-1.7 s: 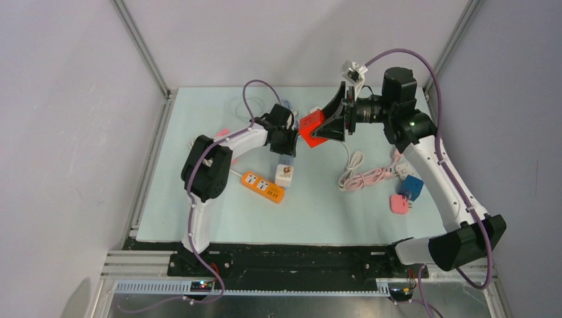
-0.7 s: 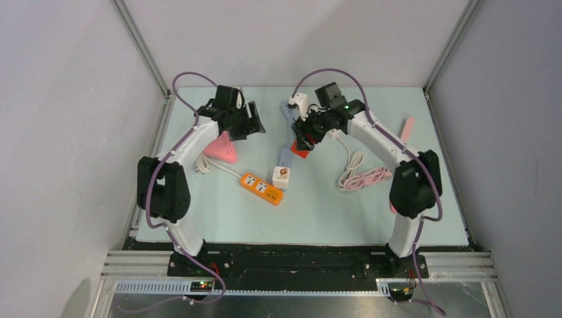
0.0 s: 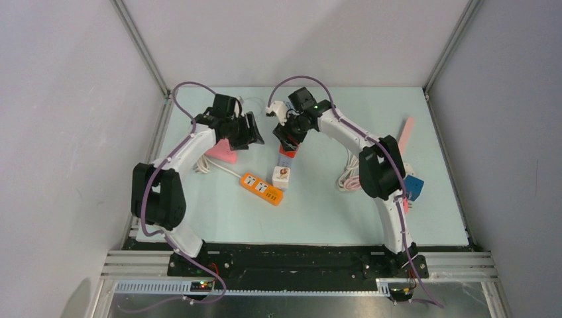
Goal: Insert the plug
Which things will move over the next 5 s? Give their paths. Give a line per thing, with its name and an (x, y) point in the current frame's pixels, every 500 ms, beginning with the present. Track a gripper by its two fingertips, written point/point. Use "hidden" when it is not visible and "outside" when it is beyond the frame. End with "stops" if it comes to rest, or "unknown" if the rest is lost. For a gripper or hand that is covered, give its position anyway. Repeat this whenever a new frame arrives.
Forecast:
red cube adapter: (289, 147) (298, 138) (301, 134) (301, 134) (298, 140) (293, 146) (282, 152) (273, 157) (270, 159) stops
white cube adapter: (281, 177) (281, 177) (281, 177) (281, 177) (273, 177) (265, 177) (259, 177) stops
light blue power strip: (284, 163) (284, 163) (284, 163) hidden hidden hidden (269, 165) stops
robot's left gripper: (250, 147)/(264, 143) (269, 159)/(290, 163) (272, 167)/(293, 170) (275, 175)/(290, 179) (272, 174)/(285, 182) (255, 173)/(268, 182) (239, 164)/(261, 174) (225, 146)/(250, 145) stops
robot's right gripper: (285, 149)/(291, 138) (286, 145)/(294, 136) (293, 132)/(303, 125) (294, 133)/(304, 127) (291, 140)/(301, 132) (287, 149)/(295, 139) (278, 150)/(286, 140) (267, 163)/(274, 153) stops

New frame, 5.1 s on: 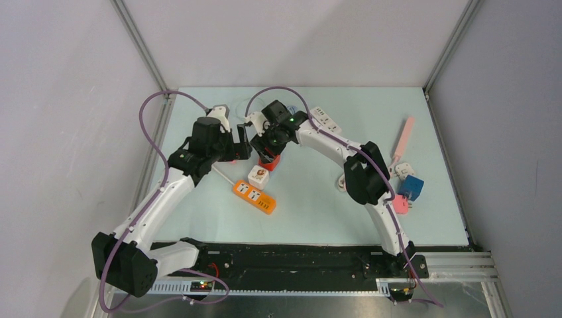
robot's left gripper: (226, 149)/(250, 148) (226, 150)/(250, 148) (225, 150)/(250, 148) (223, 149)/(247, 147) (222, 149)/(246, 146) (220, 145)/(245, 143) (220, 147)/(244, 144) (219, 147)/(243, 144) (229, 152)/(250, 149) (246, 158)/(262, 154) (245, 154)/(260, 150)

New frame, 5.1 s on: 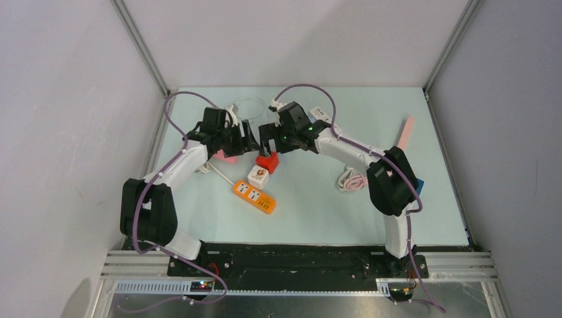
robot's left gripper: (244, 152)/(260, 148) (249, 156)/(264, 151) (253, 159)/(266, 154) (257, 159)/(267, 156) (259, 160)/(266, 158) (260, 159)/(265, 158) (257, 157)/(262, 156) (235, 134)/(246, 131) (228, 137)/(240, 132) (231, 140)/(243, 135) (232, 144)/(245, 139)
robot's right gripper: (261, 153)/(281, 148) (268, 148)/(281, 148) (271, 157)/(282, 157) (275, 157)/(282, 158) (276, 158)/(282, 159) (275, 159)/(281, 160) (274, 157)/(286, 159) (297, 135)/(312, 140) (357, 144)/(374, 154) (405, 154)/(418, 170) (400, 154)/(416, 171)

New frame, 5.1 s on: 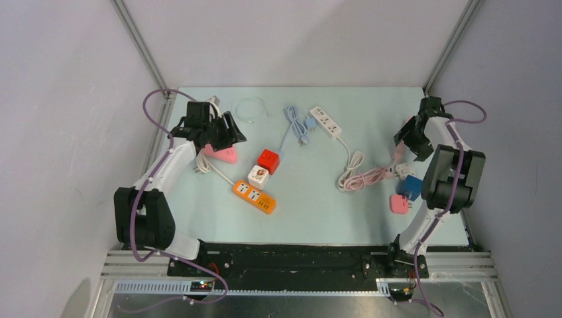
pink power strip with coiled cord: (404, 139) (402, 139) (389, 141) (377, 144) (385, 144) (385, 144) (385, 144) (385, 144) (379, 144) stops
robot's left gripper: (232, 144)/(245, 139) (232, 144)/(245, 139) (233, 145)/(246, 139) (235, 146)/(247, 141) (255, 151)/(269, 150) (311, 166)/(324, 179) (336, 186)/(348, 201) (348, 195)/(348, 195) (341, 191)/(341, 191) (336, 200)/(336, 200) (323, 208)/(328, 207)
robot's right gripper: (398, 146)/(415, 159) (396, 149)/(405, 152) (389, 150)/(394, 151) (377, 158)/(383, 157) (390, 158)/(396, 157) (382, 158)/(387, 158) (382, 159)/(387, 159) (383, 159)/(388, 159) (377, 157)/(382, 156) (372, 159)/(377, 157) (359, 158)/(370, 157)

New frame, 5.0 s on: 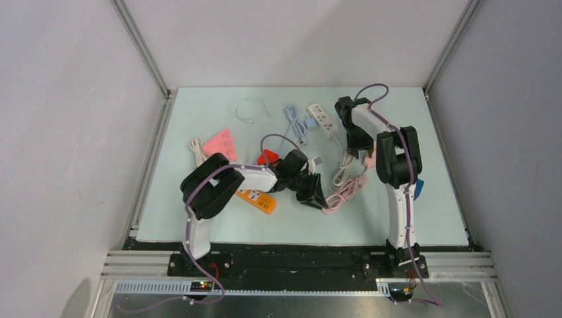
blue cube adapter: (411, 187) hidden (411, 187) (411, 187) (408, 186) (380, 158) (348, 125) (329, 109) (319, 108) (314, 104) (307, 101)
robot's left gripper: (323, 208)/(328, 207) (314, 207)/(323, 207) (308, 180)/(322, 186) (285, 166)/(303, 172) (270, 159)/(289, 162) (275, 150)/(293, 153) (283, 123)/(300, 126) (293, 111)/(308, 113) (301, 110)/(311, 115) (301, 108)/(312, 114) (304, 104)/(322, 114)
robot's right gripper: (359, 158)/(370, 157) (356, 149)/(369, 152) (402, 153)/(418, 168) (406, 172)/(427, 189) (402, 181)/(416, 190) (386, 157)/(401, 167) (345, 120)/(356, 128) (327, 106)/(334, 109) (320, 110)/(323, 108) (314, 105)/(321, 104) (307, 98)/(319, 103)

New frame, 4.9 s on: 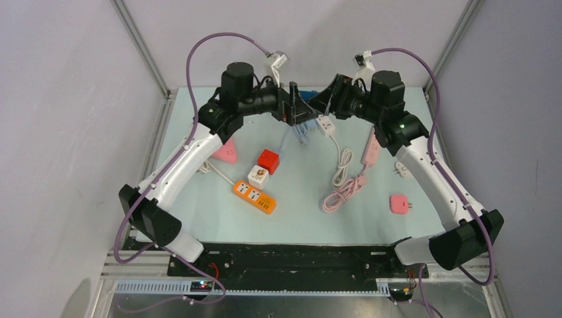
blue cube adapter: (307, 103) (307, 94) (305, 97) (307, 108) (309, 119) (310, 128) (310, 132) (309, 134) (320, 127) (344, 129) (368, 131)
robot's left gripper: (303, 105)/(318, 114) (301, 105)/(321, 110) (298, 109)/(315, 111) (297, 107)/(311, 109) (296, 112)/(309, 115) (308, 129)/(314, 138) (309, 132)/(312, 143) (309, 135)/(311, 146) (289, 122)/(298, 135) (273, 129)/(287, 141) (273, 132)/(287, 142)
robot's right gripper: (307, 102)/(318, 104) (306, 94)/(318, 102) (303, 97)/(313, 108) (299, 100)/(309, 111) (307, 93)/(322, 105) (311, 122)/(318, 108) (311, 140)/(314, 122) (309, 139)/(311, 127) (326, 131)/(334, 118) (358, 137)/(368, 126) (379, 143)/(390, 134)

